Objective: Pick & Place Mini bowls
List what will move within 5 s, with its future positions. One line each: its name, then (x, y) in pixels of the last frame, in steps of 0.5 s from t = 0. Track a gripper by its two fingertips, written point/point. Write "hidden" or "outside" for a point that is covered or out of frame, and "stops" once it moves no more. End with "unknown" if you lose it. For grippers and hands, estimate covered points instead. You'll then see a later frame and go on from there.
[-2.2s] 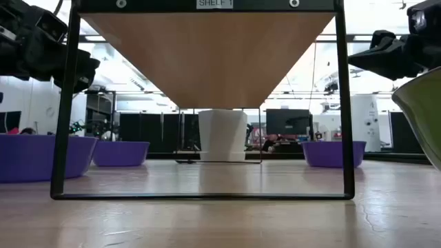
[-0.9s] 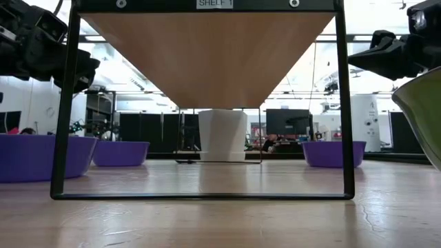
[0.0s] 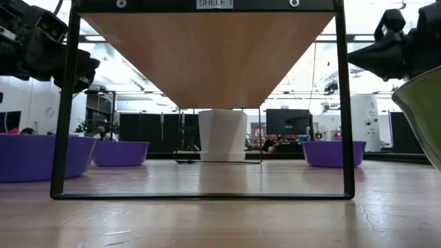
purple mini bowl: (333, 154) (333, 154) (333, 154) (333, 154) (333, 154) (333, 154) (333, 154) (334, 154) (338, 154) (329, 117) (291, 64)
right gripper: (347, 58)/(347, 56) (358, 57)/(360, 55) (369, 56)/(372, 54) (360, 86)/(361, 85) (349, 113)/(342, 110) (352, 139)/(343, 135) (351, 145)/(344, 143) (350, 147)/(345, 146) (350, 149)/(346, 147) (336, 112)/(333, 110) (298, 54)/(296, 53)

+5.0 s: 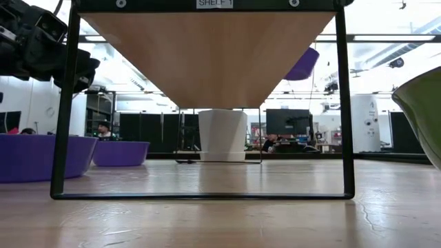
right gripper: (298, 54)/(296, 53) outside outside outside outside outside outside (358, 26)/(355, 25) outside outside outside

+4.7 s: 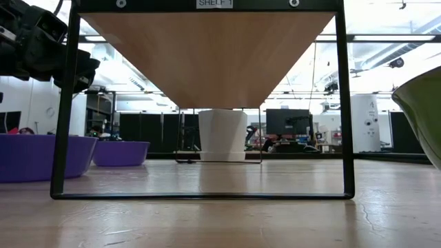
green mini bowl: hidden hidden hidden (418, 68) (375, 43) hidden hidden hidden hidden hidden hidden

